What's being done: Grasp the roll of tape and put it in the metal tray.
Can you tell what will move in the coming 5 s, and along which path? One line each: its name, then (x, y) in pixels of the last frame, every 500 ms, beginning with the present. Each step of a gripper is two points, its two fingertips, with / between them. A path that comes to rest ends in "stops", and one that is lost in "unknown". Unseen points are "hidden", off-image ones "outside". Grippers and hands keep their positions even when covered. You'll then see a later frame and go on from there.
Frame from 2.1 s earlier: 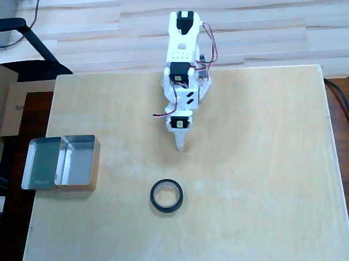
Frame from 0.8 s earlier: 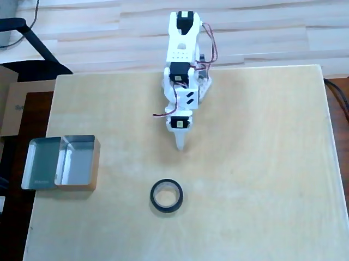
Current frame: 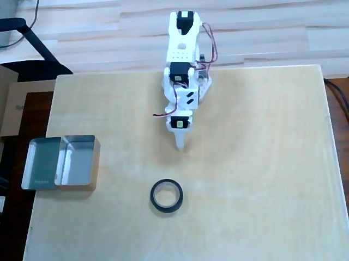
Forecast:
gripper: (181, 149)/(181, 149) (181, 149)/(181, 149) (181, 149)/(181, 149) (181, 149)/(181, 149) (181, 149)/(181, 149) (177, 139)/(177, 139) (174, 134)/(174, 134) (177, 168)/(177, 168) (174, 174)/(172, 177) (176, 174)/(170, 185) (176, 177)/(171, 189)

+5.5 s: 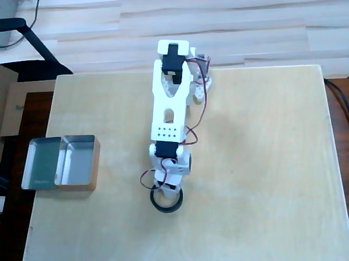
black tape roll: (166, 196) (167, 195) (161, 188) (97, 139) (71, 149) (66, 158) (69, 159) (73, 162) stops
gripper: (177, 183)/(171, 196) (177, 183)/(175, 187) (169, 178)/(169, 179) (109, 136)/(108, 137) (81, 149)/(79, 149) (76, 148)/(75, 148) (77, 148)/(70, 152) (41, 158)/(33, 159) (89, 124)/(84, 120) (146, 9)/(145, 9) (165, 19)/(165, 19)

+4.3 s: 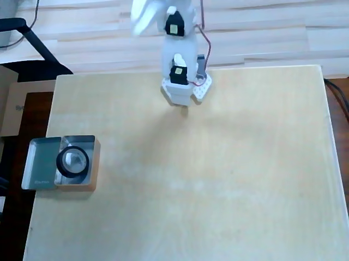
gripper: (137, 31)/(135, 23) outside (163, 108)/(163, 108) (168, 145)/(168, 145) (171, 147)/(171, 147) (171, 148)/(171, 148) (185, 149)/(185, 149) stops

